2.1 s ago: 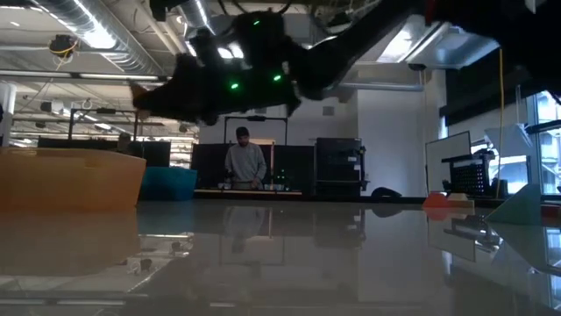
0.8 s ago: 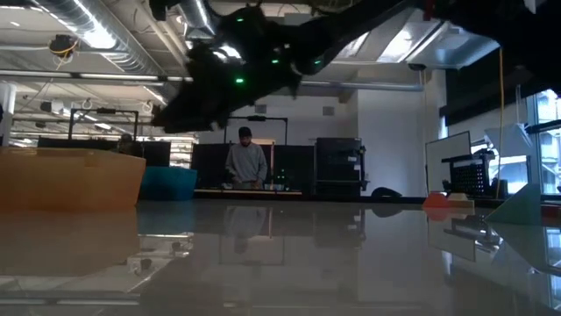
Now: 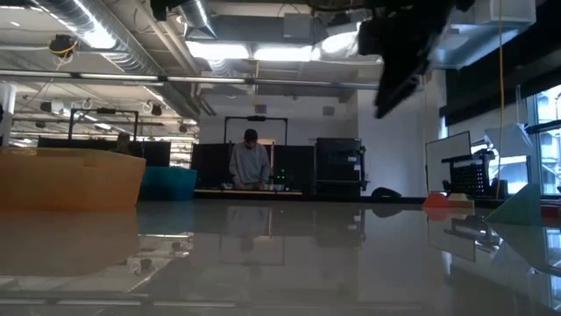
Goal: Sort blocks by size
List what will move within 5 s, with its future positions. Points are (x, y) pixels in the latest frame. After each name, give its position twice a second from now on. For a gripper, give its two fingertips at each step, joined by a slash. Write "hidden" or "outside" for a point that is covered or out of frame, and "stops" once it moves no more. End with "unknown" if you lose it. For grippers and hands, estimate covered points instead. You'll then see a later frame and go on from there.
green triangular block: (520, 207) (520, 207) (520, 207) (520, 207) (508, 200) (377, 158) (245, 116) (172, 118) (123, 108) hidden hidden
robot's right gripper: (376, 106)/(377, 118) (465, 116)/(478, 126) (521, 180)/(535, 178) (531, 222)/(544, 222) (529, 212)/(529, 212) (332, 133)/(336, 139) (223, 105)/(227, 114) (156, 118)/(162, 126) (108, 110)/(120, 117) (109, 126)/(128, 132) (160, 119)/(173, 120)

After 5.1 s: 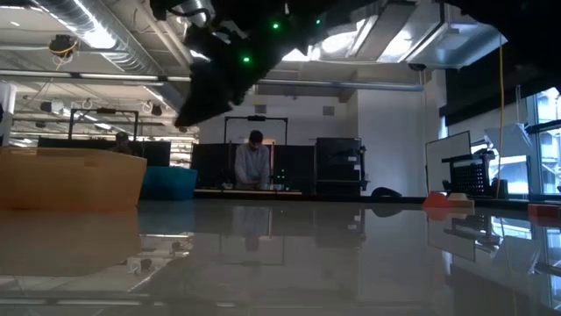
robot's right gripper: (176, 126)/(187, 125) (266, 123)/(267, 123) (359, 67)/(355, 73) (450, 56)/(442, 62) outside outside outside outside outside outside (459, 161)/(452, 159)

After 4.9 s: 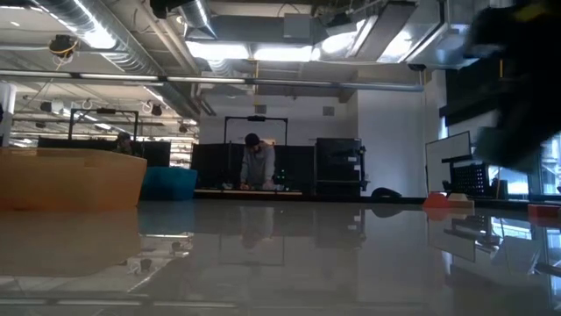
dark green block: (507, 151) (337, 122) (236, 112) (140, 105) (106, 122) (104, 141) hidden hidden hidden hidden hidden
red trapezoid block: (437, 201) (437, 201) (437, 201) (437, 201) (437, 201) (437, 201) (437, 201) (437, 201) (437, 201) (432, 201) (423, 201)
robot's right gripper: (503, 165)/(493, 164) (332, 133)/(333, 132) (227, 122)/(231, 125) (125, 103)/(132, 106) (95, 122)/(112, 128) (172, 127)/(179, 134) (289, 120)/(291, 121) (388, 130)/(400, 122) (422, 186)/(439, 180) (422, 208)/(439, 202) (403, 203)/(416, 198)

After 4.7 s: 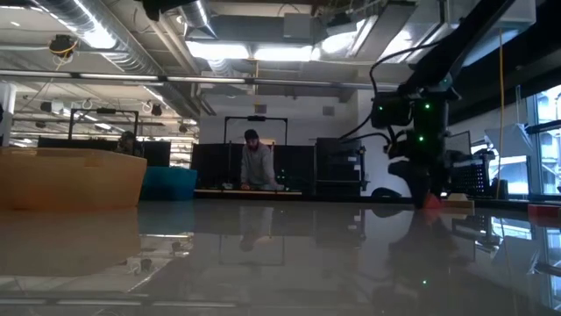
red trapezoid block: (430, 201) (419, 202) (409, 202) (380, 190) (323, 158) (243, 120) (165, 101) hidden hidden hidden hidden
robot's right gripper: (418, 209)/(433, 202) (410, 187)/(415, 182) (414, 197)/(397, 191) (413, 215)/(401, 209) (361, 179)/(357, 178) (237, 109)/(239, 111) (150, 94)/(156, 98) (108, 96)/(121, 102) (195, 113)/(199, 118) (325, 97)/(322, 102) (425, 121)/(428, 123)

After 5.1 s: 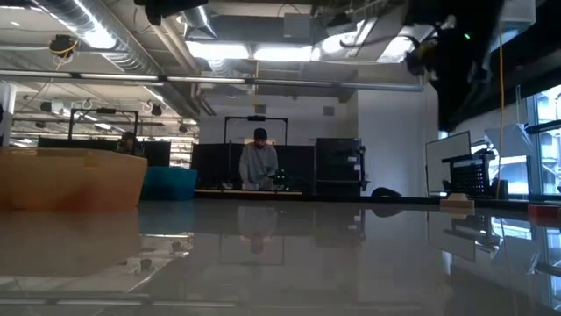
red rectangular block: (545, 212) (545, 212) (545, 212) (479, 210) (431, 209) (427, 209) (430, 209) (427, 209) (375, 182) (296, 138) (216, 94)
robot's right gripper: (441, 130)/(447, 131) (504, 178)/(516, 173) (543, 193)/(544, 193) (515, 205)/(516, 205) (423, 200)/(423, 200) (426, 182)/(432, 182) (419, 206)/(441, 203) (420, 217)/(434, 214) (412, 215)/(419, 212) (308, 152)/(313, 157) (226, 95)/(229, 105)

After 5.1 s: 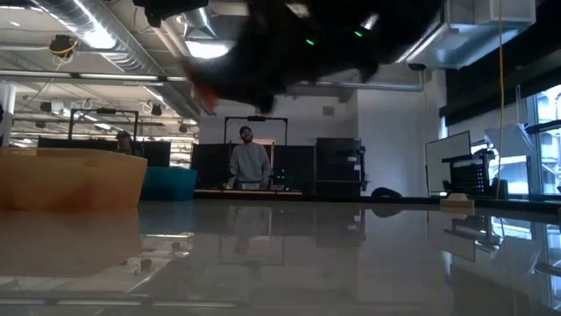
red rectangular block: (200, 85) hidden hidden hidden (70, 209) (79, 209) (94, 208) stops
robot's left gripper: (209, 1)/outside (209, 2)/outside (209, 3)/outside (208, 6)/outside (208, 9)/outside (204, 1)/outside (190, 19)/(188, 1) (111, 59)/(107, 31) (96, 110)/(104, 89) (89, 180)/(112, 175) (108, 208)/(131, 210)
robot's right gripper: (195, 81)/(199, 93) (5, 9)/(26, 32) outside outside outside outside (245, 54)/(239, 68) (317, 70)/(314, 62) (340, 102)/(341, 86) (349, 118)/(351, 101) (348, 129)/(351, 111)

